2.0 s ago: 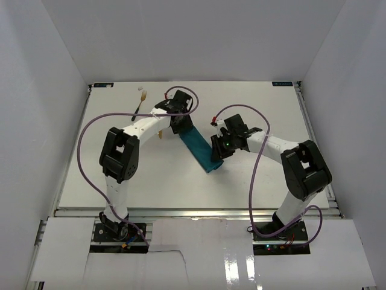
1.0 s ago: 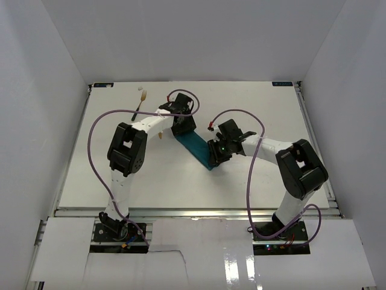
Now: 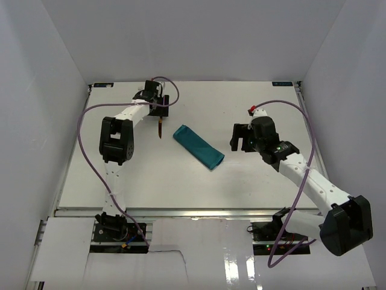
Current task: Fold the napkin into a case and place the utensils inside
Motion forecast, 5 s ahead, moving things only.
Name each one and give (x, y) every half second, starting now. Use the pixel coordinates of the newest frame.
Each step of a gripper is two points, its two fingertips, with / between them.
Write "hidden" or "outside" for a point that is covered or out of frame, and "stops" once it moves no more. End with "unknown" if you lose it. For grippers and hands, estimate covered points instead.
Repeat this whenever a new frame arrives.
teal napkin: (198, 147) (197, 146) (196, 145) (194, 144) (190, 144) (187, 143) stops
gold knife with dark handle: (160, 120) (164, 121) (167, 123) (170, 124) (176, 131) (181, 138) (184, 142) (186, 143) hidden hidden hidden
left gripper: (154, 116)/(166, 116) (159, 119)/(168, 118) (163, 122)/(169, 120) (168, 126)/(170, 123) (174, 132)/(175, 129) (180, 139)/(181, 136) (183, 142)/(185, 139) (186, 143)/(188, 140) (188, 143)/(189, 140) stops
right gripper: (233, 150)/(247, 151) (227, 150)/(238, 151) (221, 151)/(228, 151) (215, 151)/(219, 152) (211, 148)/(215, 149) (207, 145)/(211, 146) stops

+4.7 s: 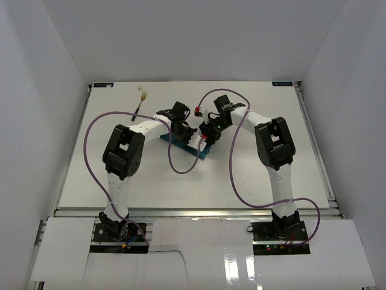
gold fork with dark handle: (139, 106) (139, 106) (139, 106) (139, 106) (139, 106) (139, 106) (139, 106) (137, 106) (133, 114) (130, 128) (128, 137)
left gripper: (189, 143)/(191, 140) (190, 143)/(192, 140) (193, 137)/(196, 125) (200, 125)/(199, 100) (182, 110)/(184, 88) (138, 91)/(152, 88) (134, 102)/(145, 102) (135, 106)/(140, 106) (132, 110)/(137, 108) (133, 110)/(143, 106) (147, 108)/(147, 88)
right gripper: (204, 145)/(209, 146) (205, 145)/(209, 146) (206, 141)/(211, 142) (207, 134)/(215, 135) (216, 132)/(227, 134) (232, 137)/(247, 137) (233, 141)/(248, 141) (233, 143)/(248, 143) (233, 145)/(248, 145) (233, 148)/(248, 147) (233, 150)/(248, 148)

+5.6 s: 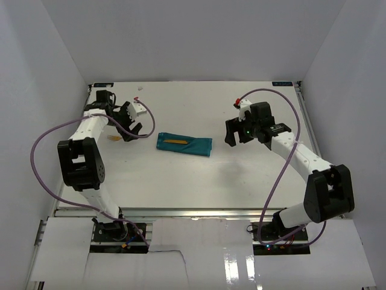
gold fork with dark handle: (128, 137) (128, 136) (129, 136) (134, 136) (138, 135) (136, 146) (136, 147) (137, 146) (138, 145) (141, 139) (148, 138)
left gripper: (130, 141)/(141, 126) (125, 142)/(134, 131) (125, 138)/(127, 134) (130, 138)/(132, 134) (134, 137)/(136, 134) (136, 145)/(141, 136) (139, 145)/(146, 134) (143, 144)/(150, 134) (145, 144)/(149, 138) (147, 139)/(149, 135) (154, 138)/(156, 135)
right gripper: (229, 145)/(244, 142) (229, 142)/(243, 139) (229, 139)/(243, 135) (224, 141)/(239, 137) (220, 142)/(235, 139) (220, 142)/(235, 139) (220, 143)/(235, 140) (220, 143)/(236, 140) (220, 143)/(236, 140) (215, 145)/(231, 142) (210, 147)/(224, 145)

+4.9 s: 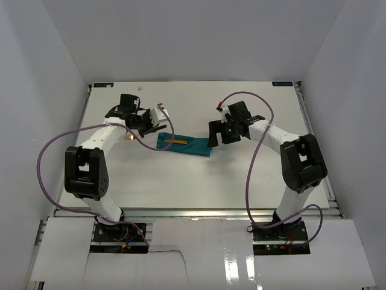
gold fork with dark handle: (145, 132) (154, 147) (158, 149) (166, 148) (174, 148) (179, 148) stops
left gripper: (150, 133)/(151, 129) (163, 148)/(164, 144) (169, 150)/(170, 146) (178, 150)/(179, 146) (185, 149)/(186, 145) (190, 148)/(190, 144) (190, 147)/(191, 143) (191, 146)/(191, 142) (192, 145)/(192, 141) (192, 144)/(191, 140) (186, 145)/(185, 140)
right gripper: (210, 146)/(226, 143) (210, 149)/(219, 149) (208, 151)/(213, 151) stops

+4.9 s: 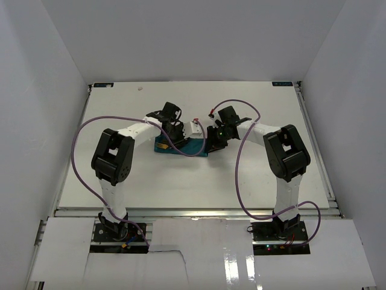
gold fork with dark handle: (177, 146) (177, 146) (179, 147) (182, 148) (183, 149) stops
left gripper: (186, 145)/(186, 140) (183, 146)/(183, 141) (180, 148)/(182, 143) (182, 149)/(184, 145) (184, 149)/(185, 145) (182, 148)/(184, 144) (180, 148)/(182, 143) (178, 148)/(181, 143) (177, 149)/(181, 143) (176, 137)/(180, 132) (167, 113)/(172, 111)
right gripper: (206, 152)/(210, 152) (206, 152)/(210, 152) (206, 152)/(210, 152) (206, 152)/(210, 152) (206, 151)/(211, 151) (208, 150)/(213, 150) (210, 150)/(215, 149) (211, 150)/(216, 149) (211, 149)/(217, 149) (209, 145)/(215, 144) (202, 138)/(208, 137)

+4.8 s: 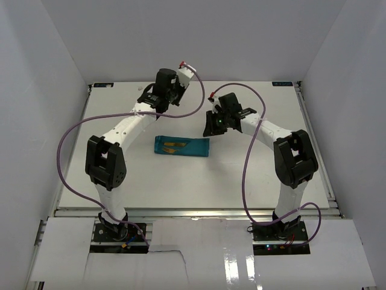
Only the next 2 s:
left gripper: (176, 105)/(180, 105) (150, 128)/(156, 125) (154, 134)/(160, 131) (153, 125)/(160, 121) (152, 117)/(160, 112)
right gripper: (204, 136)/(210, 135) (199, 141)/(204, 141) (202, 143)/(206, 143) (205, 133)/(210, 134) (207, 124)/(213, 126)

